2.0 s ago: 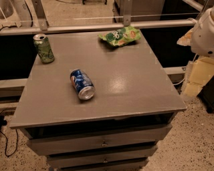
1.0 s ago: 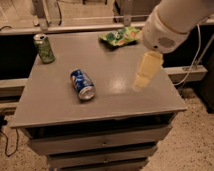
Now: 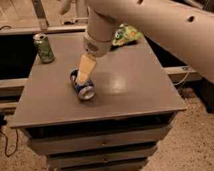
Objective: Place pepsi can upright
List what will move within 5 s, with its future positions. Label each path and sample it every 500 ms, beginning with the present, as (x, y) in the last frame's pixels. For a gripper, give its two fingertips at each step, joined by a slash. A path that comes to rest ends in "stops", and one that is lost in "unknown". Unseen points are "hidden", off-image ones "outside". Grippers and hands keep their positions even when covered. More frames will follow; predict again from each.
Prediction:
blue pepsi can: (82, 84) (82, 84) (82, 84) (82, 84) (82, 84) (87, 79) (88, 74) (91, 61) (94, 52) (97, 47) (103, 50)
robot gripper: (80, 83)/(101, 48) (73, 80)/(104, 55) (67, 76)/(105, 58) (67, 78)/(106, 63) (68, 83)/(105, 69) (75, 82)/(96, 72) (77, 75)/(93, 67) (79, 63)/(94, 55) (82, 52)/(93, 44) (86, 45)/(94, 37) (94, 47)/(100, 38)

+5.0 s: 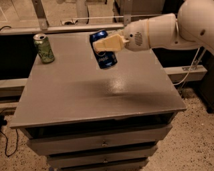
blue pepsi can: (103, 50) (108, 56) (106, 62) (105, 66) (105, 67) (106, 69) (106, 70) (109, 73) (110, 74) (111, 75) (111, 76)
robot gripper: (94, 47)/(100, 38) (101, 56)/(104, 45) (101, 64)/(105, 50) (100, 71)/(105, 54) (100, 72)/(105, 55) (101, 74)/(106, 57) (102, 75)/(106, 58) (104, 77)/(108, 61) (106, 78)/(109, 63) (108, 81)/(111, 65) (110, 86)/(112, 64)

